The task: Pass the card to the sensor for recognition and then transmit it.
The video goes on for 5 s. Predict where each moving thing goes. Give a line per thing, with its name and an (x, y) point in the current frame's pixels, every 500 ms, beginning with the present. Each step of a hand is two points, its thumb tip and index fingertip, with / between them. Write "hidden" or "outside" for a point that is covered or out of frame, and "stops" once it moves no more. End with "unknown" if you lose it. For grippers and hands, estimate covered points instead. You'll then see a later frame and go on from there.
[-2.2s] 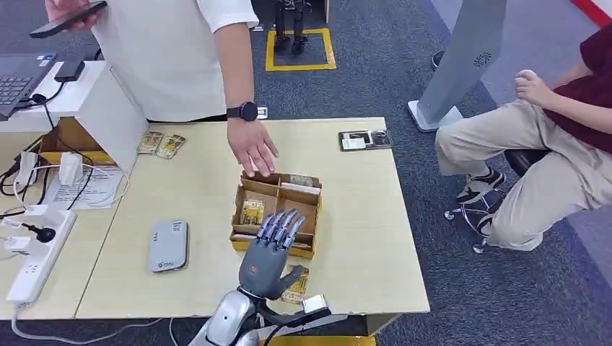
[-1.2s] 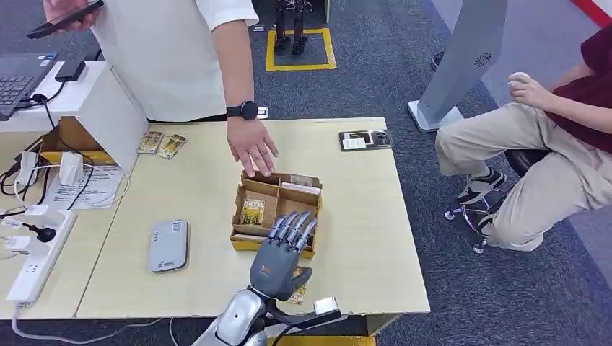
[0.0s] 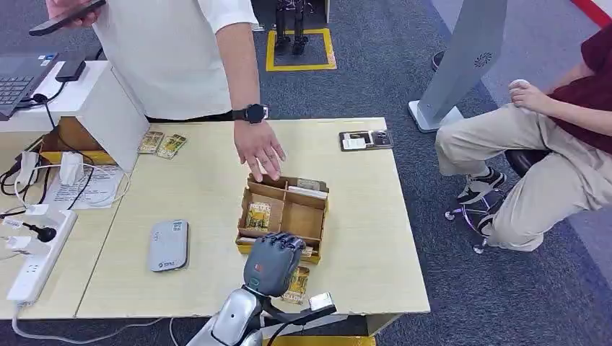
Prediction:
yellow cardboard divider box: (283, 218) (283, 218) (283, 218) (282, 216) (275, 206) (269, 194) stops
yellow hotel card: (258, 216) (258, 216) (258, 216) (257, 212) (250, 202) (245, 197) (249, 195) (249, 195) hidden hidden hidden
yellow hotel card: (302, 250) (302, 250) (305, 242) (303, 240) (295, 230) (292, 216) (295, 212) (295, 211) hidden hidden hidden
black smartphone: (68, 17) (68, 17) (69, 18) (71, 19) (73, 22) (77, 25) (91, 33) (110, 42) (114, 44) stops
robot hand: (299, 258)/(305, 245) (299, 260)/(307, 247) (306, 267)/(313, 234) (301, 269)/(308, 222) (300, 269)/(308, 222) (309, 274)/(317, 226) (309, 280)/(318, 230) (307, 279)/(315, 230) stops
standing person's right hand (image side, with watch): (242, 162)/(259, 181) (242, 162)/(259, 181) (242, 162)/(259, 181) (247, 166)/(263, 179) (243, 169)/(256, 174) (230, 163)/(242, 165) (260, 178)/(271, 182) (286, 204)/(299, 211) (266, 203)/(278, 209) (246, 202)/(256, 206) (261, 182)/(270, 186)
standing person's left hand (image side): (54, 5)/(62, 26) (54, 5)/(62, 26) (55, 5)/(63, 27) (58, 5)/(67, 27) (62, 7)/(71, 29) (67, 9)/(77, 32) (80, 18)/(89, 40) (99, 27)/(105, 50) (103, 29)/(109, 51) stops

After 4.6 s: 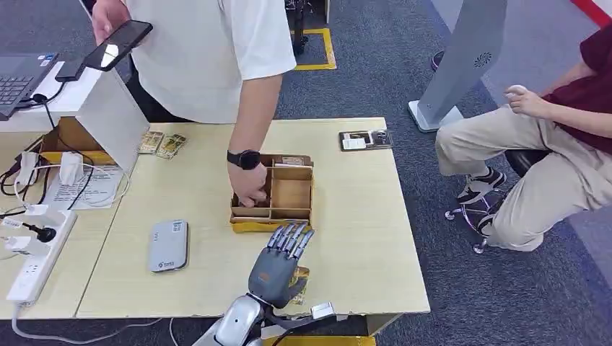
yellow cardboard divider box: (273, 192) (273, 192) (273, 192) (273, 192) (273, 195) (273, 208) (273, 223) stops
yellow hotel card: hidden hidden (276, 166) (283, 164) (289, 166) (290, 177) (291, 191) stops
yellow hotel card: hidden hidden (278, 165) (286, 163) (292, 164) (293, 175) (293, 189) stops
yellow hotel card: hidden hidden hidden hidden hidden (298, 237) (298, 253) stops
black smartphone: (119, 45) (115, 42) (113, 40) (115, 38) (116, 37) (115, 36) (111, 33) (100, 29) (92, 26) (84, 23) (82, 22)
small white bottle: (517, 95) (517, 95) (520, 92) (528, 84) (536, 78) (542, 79) (542, 79) (539, 75) (530, 71) (521, 68) (518, 67)
robot hand: (305, 280)/(313, 230) (305, 280)/(312, 231) (305, 280)/(312, 231) (306, 279)/(314, 231) (305, 274)/(311, 225) (294, 250)/(290, 200) (287, 244)/(278, 195) (288, 243)/(280, 193) (295, 240)/(294, 190) (303, 238)/(307, 186) (306, 236)/(308, 184)
standing person's right hand (image side, with watch): (242, 202)/(251, 205) (265, 177)/(274, 182) (277, 159)/(285, 164) (271, 152)/(279, 155) (266, 149)/(274, 152) (265, 170)/(273, 170) (256, 181)/(265, 185) (224, 172)/(235, 187) (223, 170)/(236, 185) (221, 167)/(236, 183) (220, 165)/(236, 183)
standing person's left hand (image side): (108, 32)/(114, 52) (104, 29)/(112, 49) (102, 26)/(111, 47) (103, 23)/(113, 45) (104, 21)/(114, 44) (102, 19)/(113, 43) (99, 16)/(109, 40) (88, 13)/(98, 37) (80, 10)/(90, 34) (71, 7)/(82, 31) (69, 6)/(80, 30)
seated person's hand: (514, 89)/(505, 95) (514, 89)/(505, 95) (518, 86)/(508, 91) (527, 77)/(515, 82) (535, 70)/(523, 75) (542, 66)/(529, 73) (542, 66)/(528, 73) (538, 62)/(525, 68) (529, 59)/(516, 65) (519, 56)/(508, 63) (515, 56)/(504, 63)

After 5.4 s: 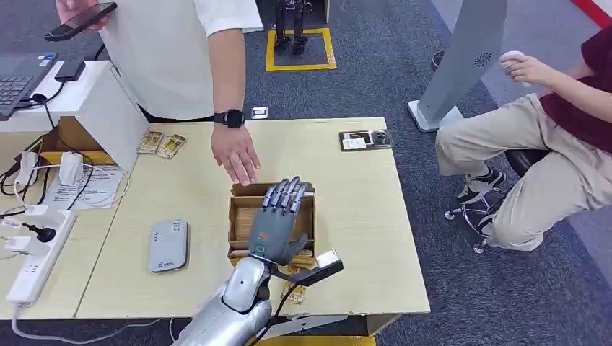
yellow cardboard divider box: (273, 223) (273, 223) (273, 223) (273, 223) (273, 223) (273, 223) (273, 223) (267, 205) (264, 202) stops
yellow hotel card: (291, 191) (291, 191) (292, 196) (295, 208) (297, 220) (298, 225) (298, 225) (291, 207) (288, 203) stops
yellow hotel card: (293, 189) (293, 189) (293, 189) (293, 189) (293, 189) (293, 189) (293, 189) (285, 172) stops
yellow hotel card: (298, 253) (298, 253) (298, 253) (298, 253) (298, 253) (298, 253) (298, 253) (292, 233) (288, 230) stops
black smartphone: (81, 21) (80, 21) (80, 21) (82, 21) (84, 21) (88, 21) (97, 22) stops
small white bottle: (516, 67) (517, 67) (518, 68) (521, 69) (523, 70) (541, 70) (564, 68) (571, 77) (562, 89) (557, 90) (553, 88)
robot hand: (306, 235)/(307, 184) (301, 232)/(299, 181) (296, 228)/(292, 182) (292, 226)/(290, 192) (288, 223)/(289, 202) (295, 230)/(291, 187) (286, 234)/(266, 181) (269, 227)/(238, 174) (269, 242)/(256, 192) (279, 261)/(281, 214) (286, 271)/(296, 224)
standing person's right hand (image side, with watch): (219, 164)/(236, 183) (219, 164)/(237, 183) (219, 164)/(237, 184) (220, 164)/(237, 184) (221, 164)/(237, 184) (222, 165)/(237, 184) (238, 180)/(249, 185) (235, 172)/(245, 174) (234, 168)/(246, 175) (233, 167)/(249, 178) (232, 167)/(250, 180)
standing person's left hand (image side): (69, 6)/(79, 29) (68, 6)/(78, 29) (68, 6)/(78, 29) (70, 6)/(80, 29) (73, 6)/(82, 29) (76, 6)/(86, 29) (84, 7)/(94, 31) stops
seated person's hand: (514, 56)/(502, 63) (514, 57)/(502, 63) (516, 58)/(504, 64) (519, 58)/(507, 65) (522, 59)/(510, 66) (541, 58)/(528, 65) (564, 56)/(549, 63) (571, 63)/(556, 71) (561, 76)/(547, 82) (556, 78)/(543, 83) (552, 76)/(538, 81)

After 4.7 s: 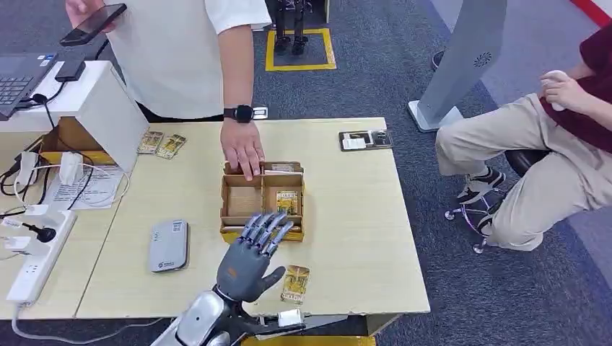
yellow hotel card: (287, 203) (287, 203) (287, 203) (287, 203) (287, 203) (287, 203) (287, 203) (286, 208) (285, 213) stops
yellow hotel card: (282, 168) (282, 168) (282, 168) (282, 168) (282, 168) (282, 168) (282, 168) (283, 172) (282, 177) stops
small white bottle: (556, 90) (551, 87) (539, 84) (529, 88) (519, 93) (513, 97) (509, 101) (506, 100) (517, 89) (535, 78) (530, 72)
robot hand: (284, 269)/(292, 223) (288, 272)/(299, 226) (291, 262)/(298, 215) (290, 258)/(298, 211) (288, 254)/(297, 206) (286, 254)/(294, 207) (283, 250)/(291, 216) (278, 243)/(283, 228) (280, 246)/(284, 230) (279, 238)/(282, 226) (276, 226)/(276, 215)
standing person's right hand (image side, with watch): (232, 167)/(250, 180) (232, 167)/(250, 180) (232, 167)/(250, 180) (232, 167)/(250, 180) (232, 167)/(250, 180) (232, 167)/(250, 180) (233, 168)/(248, 176) (232, 171)/(244, 173) (228, 176)/(240, 179) (228, 178)/(240, 181) (254, 180)/(272, 190)
seated person's hand: (555, 77)/(541, 83) (550, 75)/(536, 80) (535, 72)/(522, 75) (528, 78)/(515, 82) (520, 84)/(508, 89) (514, 89)/(502, 95) (510, 92)/(499, 98) (507, 91)/(495, 97) (517, 79)/(505, 86) (535, 67)/(522, 74) (530, 62)/(516, 68)

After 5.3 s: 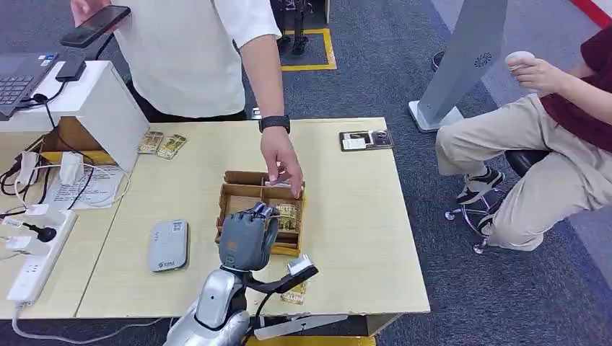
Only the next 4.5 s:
yellow hotel card: (277, 215) (262, 186) (249, 173) (187, 137) (172, 147) stops
black smartphone: (96, 26) (98, 24) (101, 24) (90, 22) (74, 22) (43, 22) hidden hidden hidden hidden
small white bottle: (523, 69) (524, 60) (538, 56) (575, 63) (607, 90) hidden hidden (598, 80) (593, 77) (591, 75)
robot hand: (274, 219)/(273, 208) (258, 191)/(257, 181) (257, 182)/(251, 157) (265, 190)/(235, 137) (256, 201)/(217, 149) (229, 243)/(181, 197) (243, 269)/(195, 210) (259, 292)/(217, 221) (289, 299)/(266, 227) (307, 304)/(296, 230)
standing person's right hand (image side, with watch): (274, 181)/(296, 197) (267, 174)/(275, 187) (261, 165)/(263, 175) (195, 126)/(198, 131) (163, 148)/(162, 158) (145, 147)/(151, 158) (139, 143)/(147, 150) (135, 139)/(145, 143) (142, 134)/(154, 139) (146, 131)/(159, 136)
standing person's left hand (image side): (85, 11)/(94, 33) (89, 9)/(96, 32) (91, 8)/(99, 31) (79, 7)/(89, 30) (63, 7)/(74, 29) (32, 9)/(45, 28) outside outside outside outside
seated person's hand: (523, 59)/(509, 66) (524, 51)/(510, 57) (539, 47)/(524, 54) (577, 54)/(559, 61) (608, 85)/(596, 93) outside outside (591, 73)/(579, 81) (585, 70)/(573, 79) (581, 69)/(570, 78)

